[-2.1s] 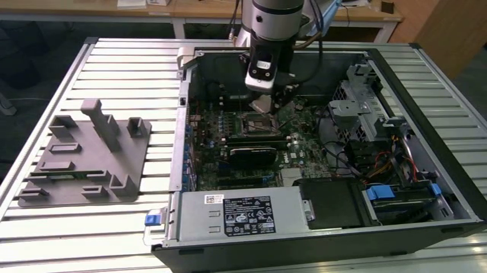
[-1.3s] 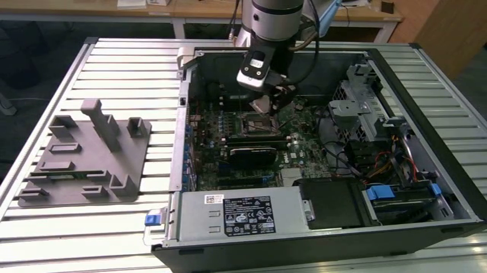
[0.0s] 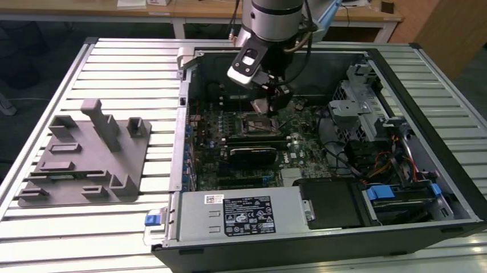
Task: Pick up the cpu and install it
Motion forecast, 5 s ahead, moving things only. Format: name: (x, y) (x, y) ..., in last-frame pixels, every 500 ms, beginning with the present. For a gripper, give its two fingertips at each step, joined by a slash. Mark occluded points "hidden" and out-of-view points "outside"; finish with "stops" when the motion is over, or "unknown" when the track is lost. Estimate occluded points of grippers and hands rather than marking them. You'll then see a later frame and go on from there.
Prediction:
silver square CPU: (263, 105) (263, 106) (263, 106) (263, 107) (263, 109) (263, 110) (263, 112) (263, 112) (263, 114) stops
gripper: (270, 115)/(261, 101) (269, 115)/(262, 101) (268, 116)/(263, 102) (268, 117)/(263, 102) (267, 118)/(263, 104) (267, 120)/(262, 106) (266, 121)/(262, 107) (266, 122)/(262, 107) (266, 123)/(262, 109) stops

